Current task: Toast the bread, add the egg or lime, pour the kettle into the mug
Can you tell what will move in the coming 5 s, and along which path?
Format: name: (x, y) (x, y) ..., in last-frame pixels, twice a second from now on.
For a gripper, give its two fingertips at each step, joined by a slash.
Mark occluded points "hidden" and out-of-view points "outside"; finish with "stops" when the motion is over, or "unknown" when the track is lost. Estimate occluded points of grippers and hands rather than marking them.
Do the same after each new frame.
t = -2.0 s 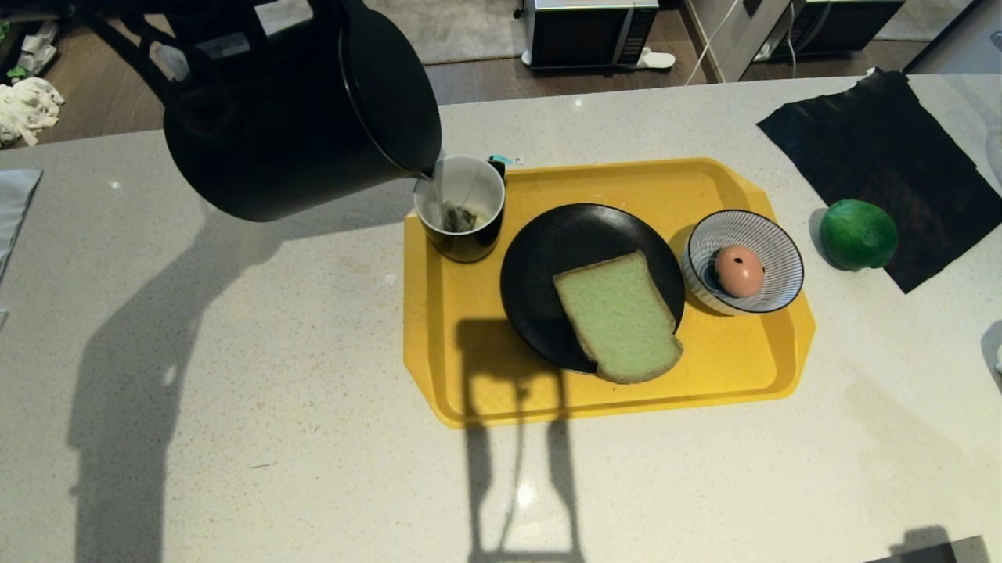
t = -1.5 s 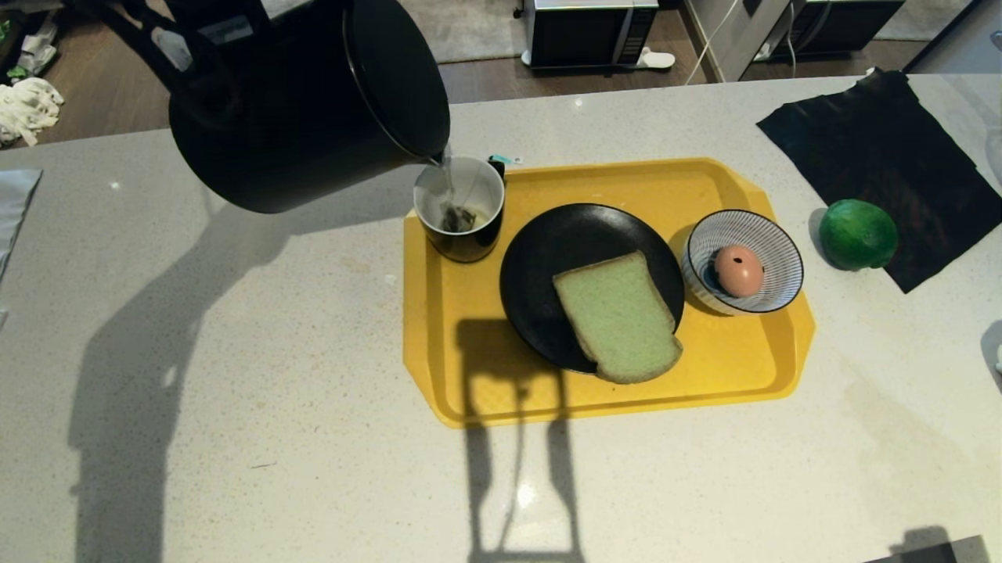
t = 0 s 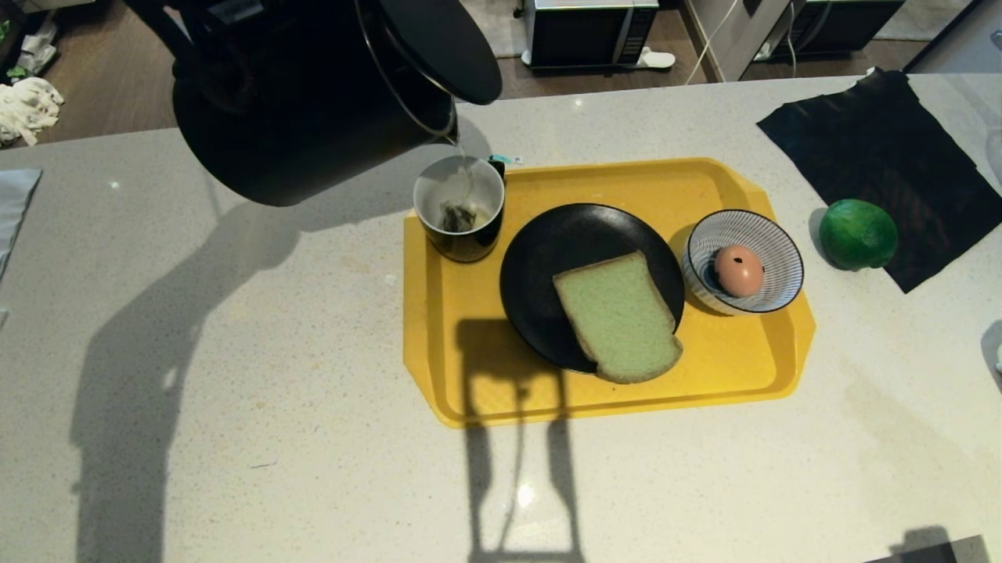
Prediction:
black electric kettle: (312, 72) (309, 63) (314, 57) (308, 58) (202, 72) (132, 83) (133, 82) (142, 85) (168, 114) (178, 119) (210, 128)
robot's left gripper: outside outside outside outside outside outside outside outside (7, 93)/(41, 91) (25, 101)/(59, 99) (74, 98)/(106, 97)

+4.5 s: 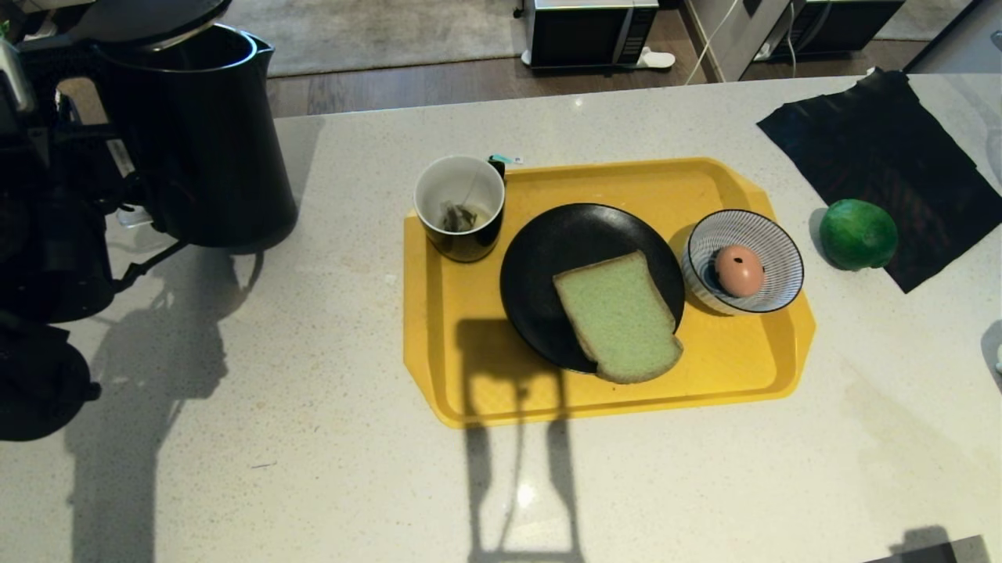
black electric kettle: (178, 119) (212, 129) (232, 139) (229, 151) (229, 158) (241, 160) (264, 154) (272, 150) stops
robot's left gripper: (28, 101)/(61, 99) (77, 98)/(109, 97) (98, 134)/(130, 134) (90, 152)/(123, 151) (94, 167)/(126, 167) (98, 170)/(131, 170) (72, 161)/(177, 163) (69, 188)/(209, 202) outside/(164, 240) outside/(76, 96) outside

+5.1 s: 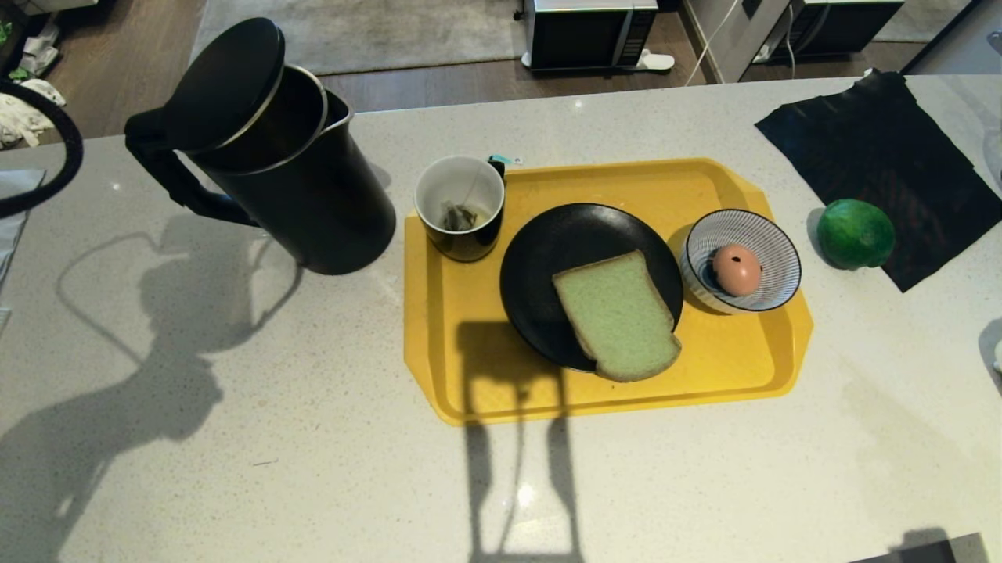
robot's left gripper: outside outside outside outside outside outside (220, 16)/(222, 16) (247, 65)/(249, 64) (270, 110)/(273, 110) (277, 134)/(280, 134) (256, 93)/(259, 93)

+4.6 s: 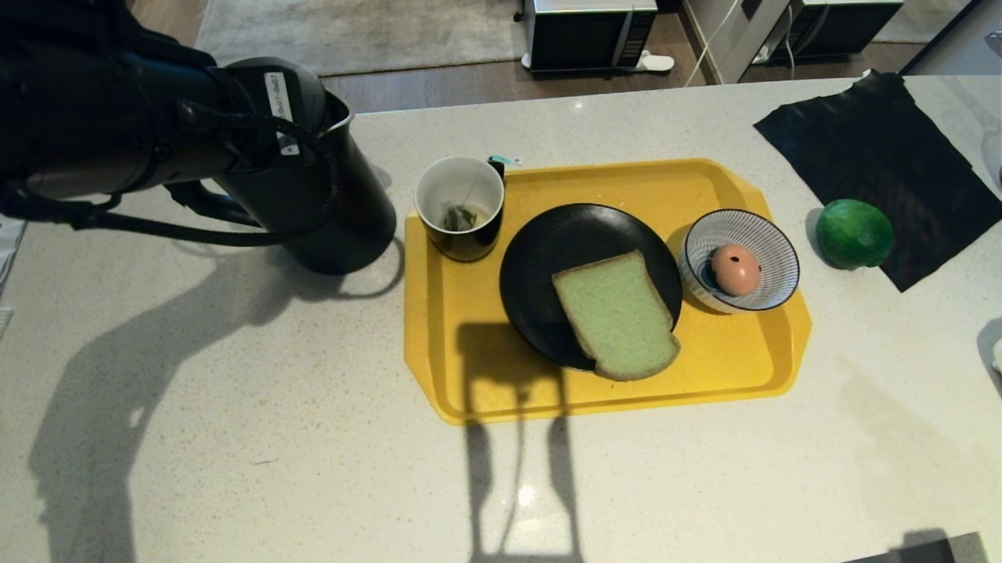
robot's left gripper: (276, 133)/(279, 133) (241, 71)/(243, 71) outside outside outside outside outside outside outside outside outside

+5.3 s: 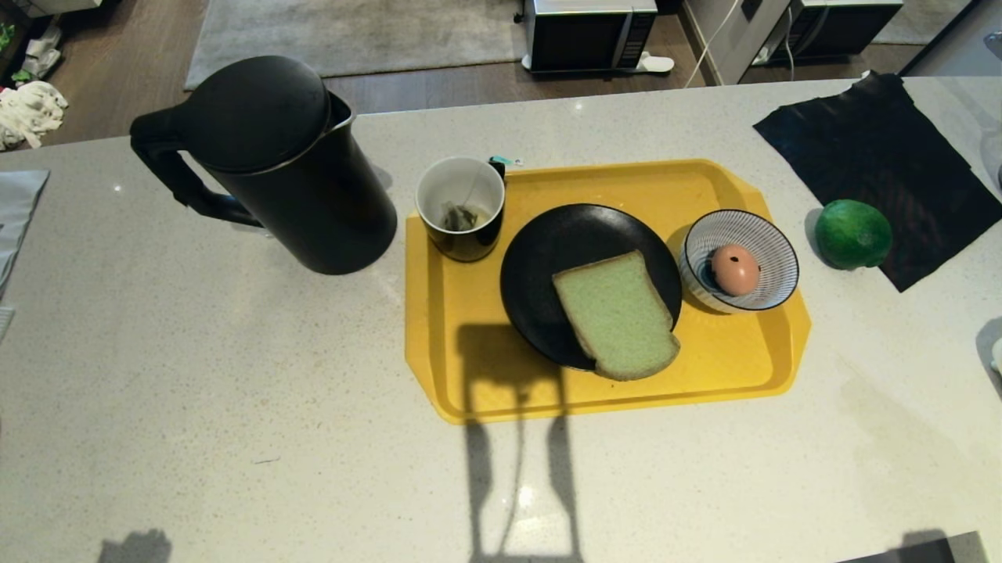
black electric kettle: (272, 163) (272, 163) (272, 163) (272, 163) (272, 163) (272, 163) (272, 163) (272, 163) (272, 163) (315, 158) (517, 131)

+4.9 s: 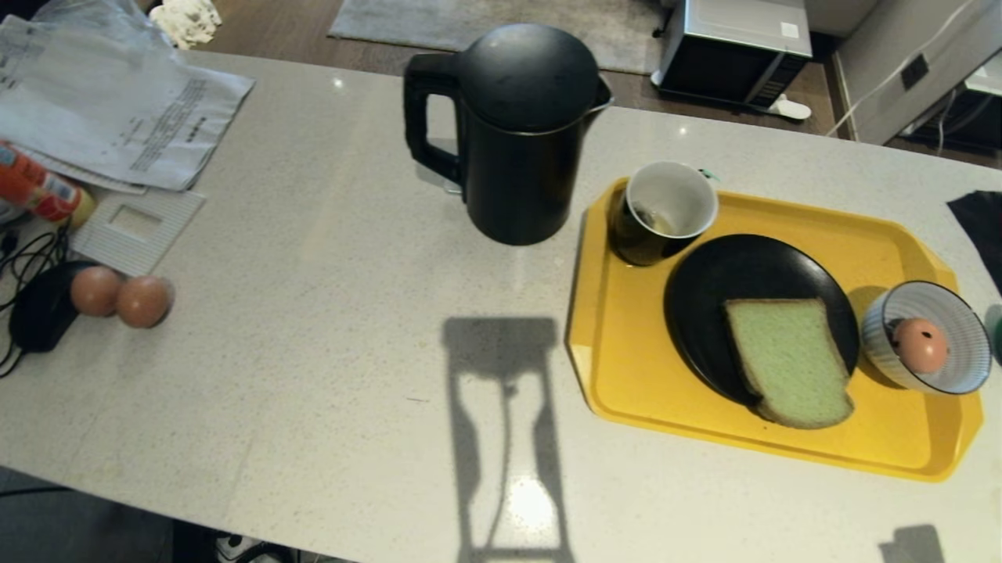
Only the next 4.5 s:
black electric kettle: (515, 131) (529, 132) (543, 132) (554, 133) stops

